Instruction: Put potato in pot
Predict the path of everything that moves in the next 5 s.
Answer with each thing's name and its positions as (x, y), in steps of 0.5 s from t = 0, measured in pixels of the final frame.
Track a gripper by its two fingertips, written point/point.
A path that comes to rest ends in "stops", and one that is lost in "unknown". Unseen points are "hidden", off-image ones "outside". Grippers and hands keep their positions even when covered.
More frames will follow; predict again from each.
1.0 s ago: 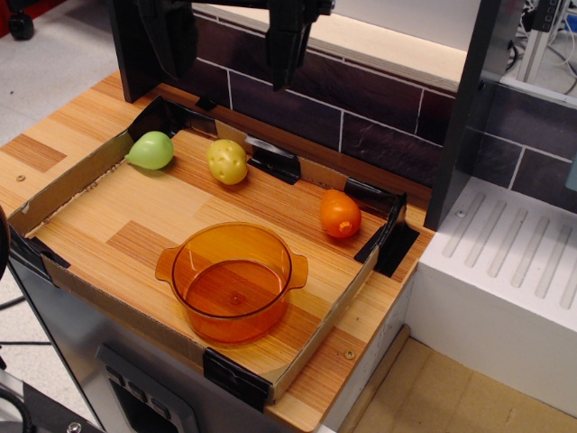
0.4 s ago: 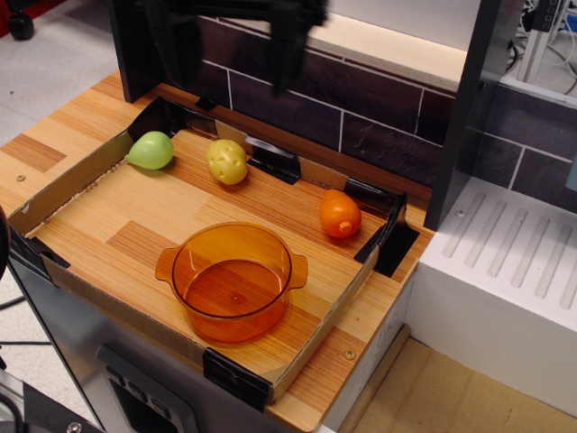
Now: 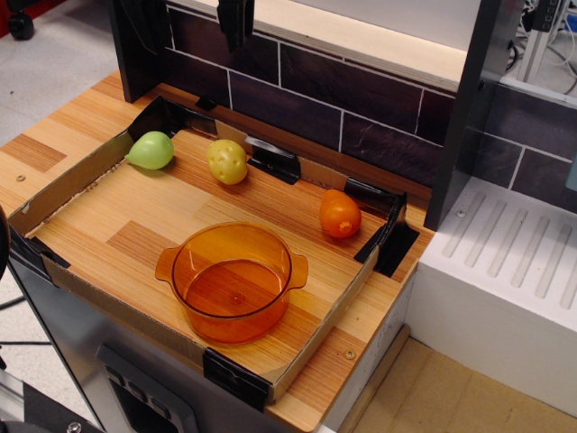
yellow potato: (227, 161) (227, 161) (227, 161) (227, 161) (229, 161) (227, 163) (222, 163) (232, 151) (221, 207) (232, 282) (215, 295)
black robot gripper: (151, 51)/(235, 50) (142, 84)/(212, 85) (163, 111)/(225, 112) (180, 141)/(241, 144) (197, 168)/(256, 174) (199, 176)/(254, 183) (200, 180)/(247, 188) (211, 172)/(264, 179) (199, 226)/(252, 242) (191, 238)/(254, 260) (195, 198)/(267, 217)

